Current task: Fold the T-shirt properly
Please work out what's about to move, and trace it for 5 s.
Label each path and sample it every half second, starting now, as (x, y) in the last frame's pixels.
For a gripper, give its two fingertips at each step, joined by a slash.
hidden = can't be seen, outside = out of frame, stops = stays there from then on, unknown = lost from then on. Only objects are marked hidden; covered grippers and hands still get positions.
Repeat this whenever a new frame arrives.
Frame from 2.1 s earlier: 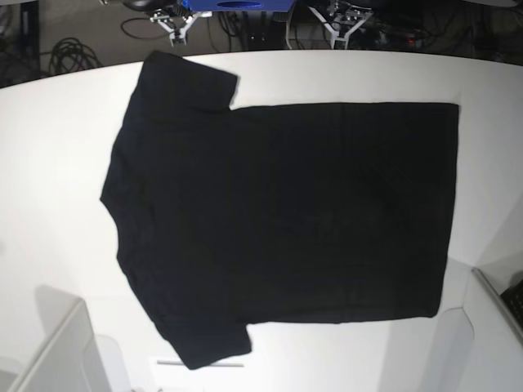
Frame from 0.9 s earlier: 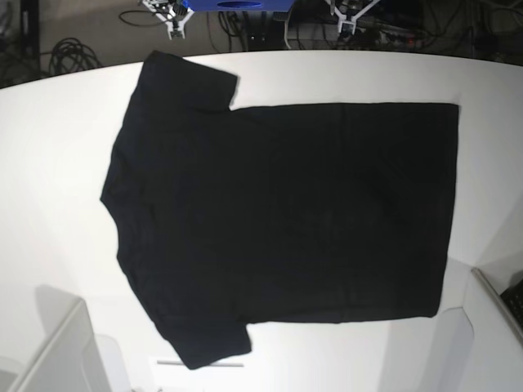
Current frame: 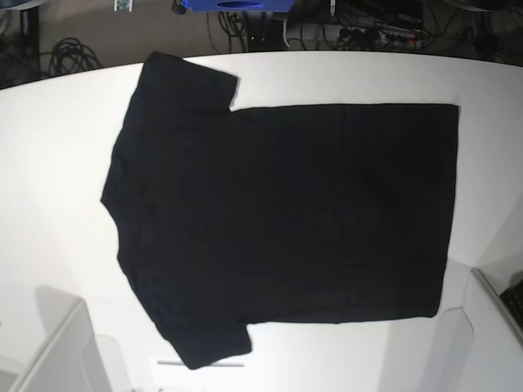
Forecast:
robot's left gripper: outside outside (469, 18)/(469, 18) (495, 34)/(480, 36) (479, 61)/(451, 63) (469, 74)/(443, 75) (472, 79)/(450, 86) (469, 87)/(448, 96) (466, 107)/(448, 120) (458, 117)/(444, 128) (439, 123)/(438, 123)
robot's right gripper: outside (110, 35)/(109, 35) (116, 92)/(116, 92) (144, 116)/(119, 104) (128, 125)/(109, 109) (133, 116)/(115, 102) (160, 112)/(140, 101) (156, 101)/(156, 101) stops

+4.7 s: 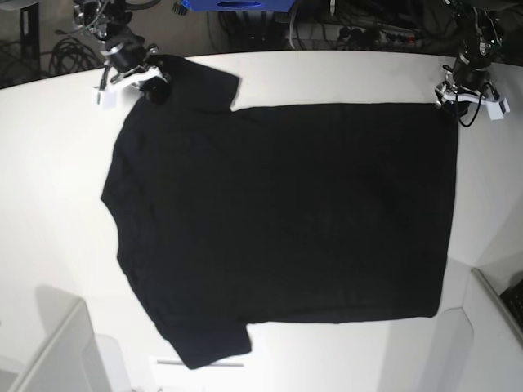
black T-shirt: (275, 211) (275, 211) (275, 197) (275, 186) (275, 187) (276, 192) (277, 204) (277, 214) (277, 220) (277, 223) (278, 226)
robot's left gripper: (452, 120)/(443, 127) (441, 122)/(441, 122) (438, 108)/(438, 108) (437, 92)/(436, 92) (437, 118)/(437, 118) (439, 132)/(438, 132) (438, 146)/(437, 146) (452, 159)/(452, 159) (451, 163)/(451, 164) (453, 172)/(453, 173) (446, 188)/(446, 189)
robot's right gripper: (157, 100)/(156, 100) (155, 101)/(155, 101) (155, 87)/(154, 87) (154, 74)/(153, 74) (151, 104)/(151, 104) (156, 137)/(155, 137) (155, 163)/(155, 163) (156, 185)/(155, 185) (158, 197)/(157, 197) (161, 212)/(160, 212) (161, 216)/(161, 215)

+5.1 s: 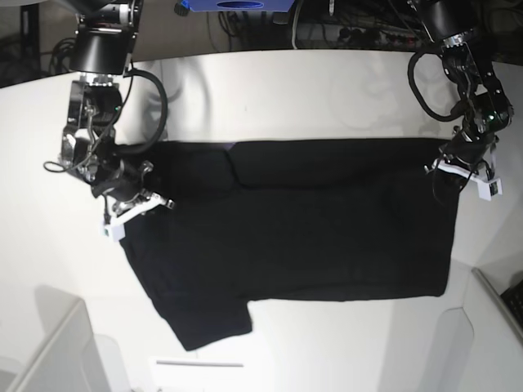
black T-shirt: (278, 226) (278, 226) (278, 226) (278, 226) (278, 226) (278, 226) (278, 226) (278, 226) (276, 209) (273, 188) (271, 168)
robot's left gripper: (446, 186)/(445, 186) (447, 189)/(447, 189) (491, 176)/(458, 197) (483, 127)/(453, 146) (471, 143)/(442, 163) (467, 153)/(440, 174) (457, 160)/(430, 178) (442, 162)/(440, 163) (450, 146)/(448, 147) (437, 126)/(435, 126) (434, 96)/(432, 97)
robot's right gripper: (162, 215)/(161, 214) (159, 214)/(158, 214) (143, 217)/(130, 207) (126, 169)/(113, 152) (122, 150)/(110, 131) (119, 166)/(108, 147) (116, 173)/(106, 154) (111, 161)/(110, 159) (111, 152)/(110, 150) (95, 126)/(94, 125) (91, 100)/(90, 99)

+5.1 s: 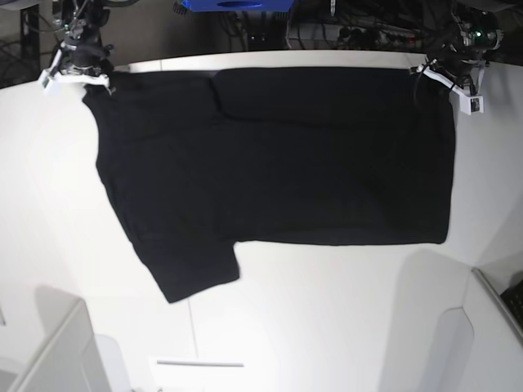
robot's left gripper: (435, 94)/(433, 94) (435, 89)/(433, 90) (482, 98)/(443, 107) (494, 149)/(473, 153) (488, 151)/(488, 151) (496, 143)/(483, 146) (500, 143)/(477, 148) (500, 144)/(478, 149) (509, 180)/(488, 187) (482, 225)/(463, 233) (464, 229)/(444, 236)
robot's right gripper: (89, 95)/(88, 94) (88, 94)/(87, 92) (70, 111)/(58, 92) (103, 208)/(87, 191) (132, 262)/(115, 244) (150, 277)/(128, 266) (169, 271)/(147, 264) (159, 266)/(157, 265) stops

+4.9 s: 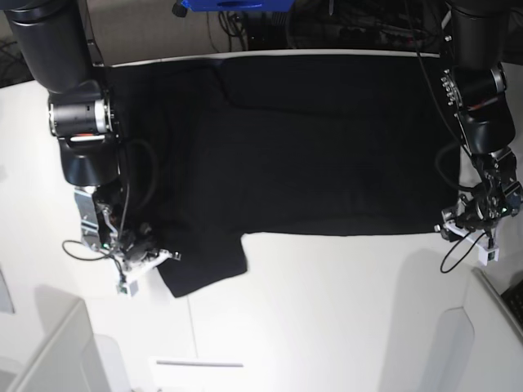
black T-shirt: (274, 154) (274, 154) (273, 154) (272, 153) (270, 152) (269, 147) (268, 140) (270, 127) (270, 117) (270, 113) (271, 112)
robot's left gripper: (462, 233)/(442, 239) (461, 229)/(442, 236) (450, 229)/(449, 229) (448, 221)/(447, 221) (456, 226)/(455, 226) (466, 220)/(465, 220) (459, 200)/(458, 200) (469, 185)/(468, 185) (468, 173)/(466, 173) (467, 166)/(465, 166) (464, 147)/(463, 147)
robot's right gripper: (158, 265)/(157, 265) (158, 264)/(158, 264) (159, 263)/(158, 263) (147, 262)/(147, 261) (147, 263)/(147, 263) (129, 254)/(129, 254) (110, 240)/(109, 240) (99, 210)/(99, 210) (97, 175)/(96, 175) (91, 148)/(91, 148) (97, 124)/(97, 124)

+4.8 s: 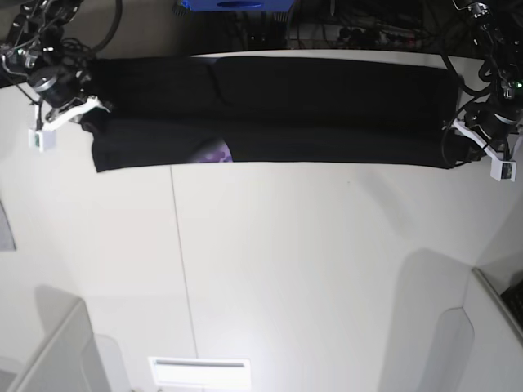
black T-shirt: (270, 112) (271, 111) (271, 111) (271, 110) (271, 110) (271, 122) (270, 152) (270, 168) stops
robot's left gripper: (466, 161)/(465, 161) (462, 136)/(461, 136) (461, 130)/(460, 130) (495, 128)/(464, 128) (449, 132)/(449, 132) (436, 120)/(436, 120) (433, 157)/(433, 157) (433, 171)/(433, 171) (470, 183)/(469, 183) (480, 163)/(443, 173) (451, 173)/(418, 182)
robot's right gripper: (95, 136)/(95, 136) (98, 121)/(98, 121) (100, 112)/(100, 112) (96, 119)/(83, 113) (122, 133)/(122, 133) (116, 134)/(116, 134) (115, 164)/(115, 164) (109, 180)/(109, 180) (128, 192)/(127, 192) (148, 181)/(148, 181) (148, 181)/(147, 181)

